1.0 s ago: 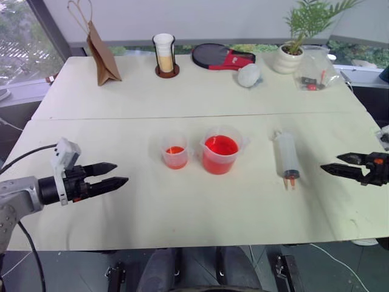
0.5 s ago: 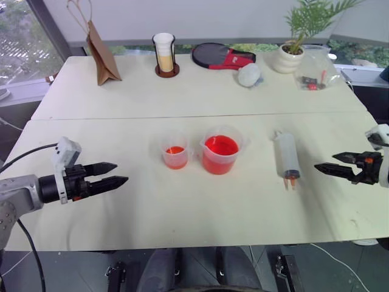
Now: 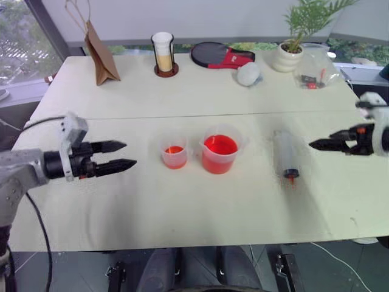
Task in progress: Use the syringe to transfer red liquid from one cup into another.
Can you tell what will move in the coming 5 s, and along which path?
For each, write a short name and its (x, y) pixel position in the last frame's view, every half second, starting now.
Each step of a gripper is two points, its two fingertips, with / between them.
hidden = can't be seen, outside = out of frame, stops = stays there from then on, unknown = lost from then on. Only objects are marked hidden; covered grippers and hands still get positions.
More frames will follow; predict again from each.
clear plastic syringe: (289, 156) (289, 156) (291, 155) (253, 47) (240, 74) (226, 100) (224, 112) (228, 108) (219, 108) (203, 92) (177, 81)
left gripper: (127, 145)/(137, 162) (160, 137)/(168, 160) (160, 139)/(170, 160) (147, 89)/(158, 110) (175, 74)/(184, 95) (203, 59)/(210, 81) (223, 68)/(225, 74) (227, 62)/(229, 69) (219, 53)/(220, 69) (177, 60)/(182, 79) (140, 66)/(148, 79)
right gripper: (329, 136)/(309, 144) (294, 147)/(281, 148) (287, 149)/(275, 150) (260, 29)/(242, 33) (245, 59)/(228, 65) (231, 89)/(214, 97) (229, 102)/(213, 111) (233, 103)/(216, 111) (224, 107)/(207, 114) (209, 91)/(191, 97) (184, 80)/(165, 87)

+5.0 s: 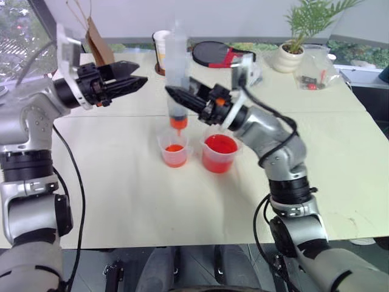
clear plastic syringe: (177, 81) (172, 91) (167, 101) (168, 101) (164, 108) (165, 110) (167, 111) (189, 78) (274, 64) (306, 152) (298, 157)
left gripper: (140, 66)/(148, 79) (146, 50)/(153, 67) (152, 35)/(159, 54) (159, 47)/(160, 55) (154, 59)/(157, 66) (154, 67)/(156, 74) (156, 70)/(158, 77) (134, 81)/(141, 95) (157, 107)/(163, 124) (175, 118)/(180, 136) (160, 122)/(167, 138)
right gripper: (184, 80)/(165, 87) (178, 88)/(160, 96) (173, 96)/(156, 105) (174, 96)/(157, 105) (170, 102)/(154, 113) (170, 100)/(154, 111) (171, 99)/(156, 110) (196, 68)/(178, 76) (282, 50)/(266, 51) (309, 140)/(295, 143) (315, 136)/(301, 141)

